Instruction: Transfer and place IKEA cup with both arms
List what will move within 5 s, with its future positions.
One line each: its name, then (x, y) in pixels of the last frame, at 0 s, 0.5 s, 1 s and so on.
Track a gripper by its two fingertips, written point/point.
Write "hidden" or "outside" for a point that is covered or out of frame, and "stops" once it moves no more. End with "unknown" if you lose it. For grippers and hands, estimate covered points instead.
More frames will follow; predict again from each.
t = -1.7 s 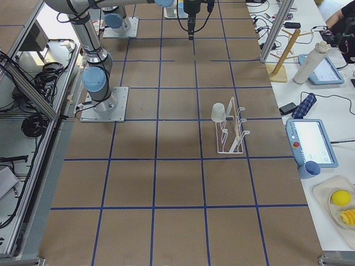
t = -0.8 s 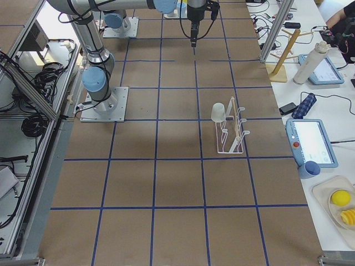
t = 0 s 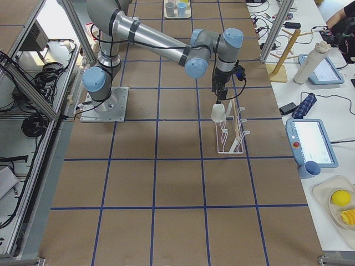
white plastic cup: (219, 112) (219, 112) (219, 112) (218, 112) (218, 111) (218, 105) (211, 86) (203, 64) (195, 48) hidden hidden
robot's right gripper: (214, 92)/(218, 103) (216, 100)/(220, 112) (216, 102)/(220, 114) (216, 103)/(220, 114) (216, 105)/(219, 113) (216, 99)/(219, 107) (210, 81)/(213, 89) (199, 54)/(201, 64) (194, 19)/(192, 31) outside/(193, 4) outside

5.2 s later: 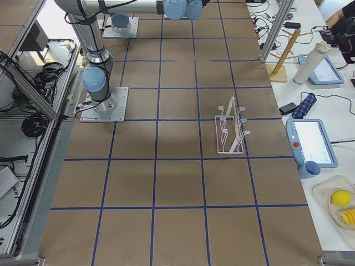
robot's right gripper: outside outside outside outside outside outside outside outside outside outside/(175, 17) (184, 29)/(184, 43)

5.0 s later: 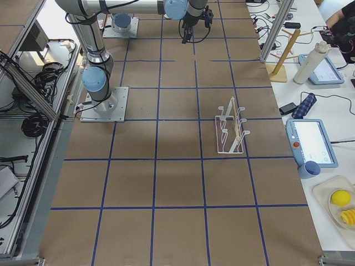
robot's right gripper: (184, 31)/(185, 45) (196, 42)/(198, 52) (202, 41)/(204, 51) (202, 39)/(203, 50) (200, 35)/(199, 45) stops

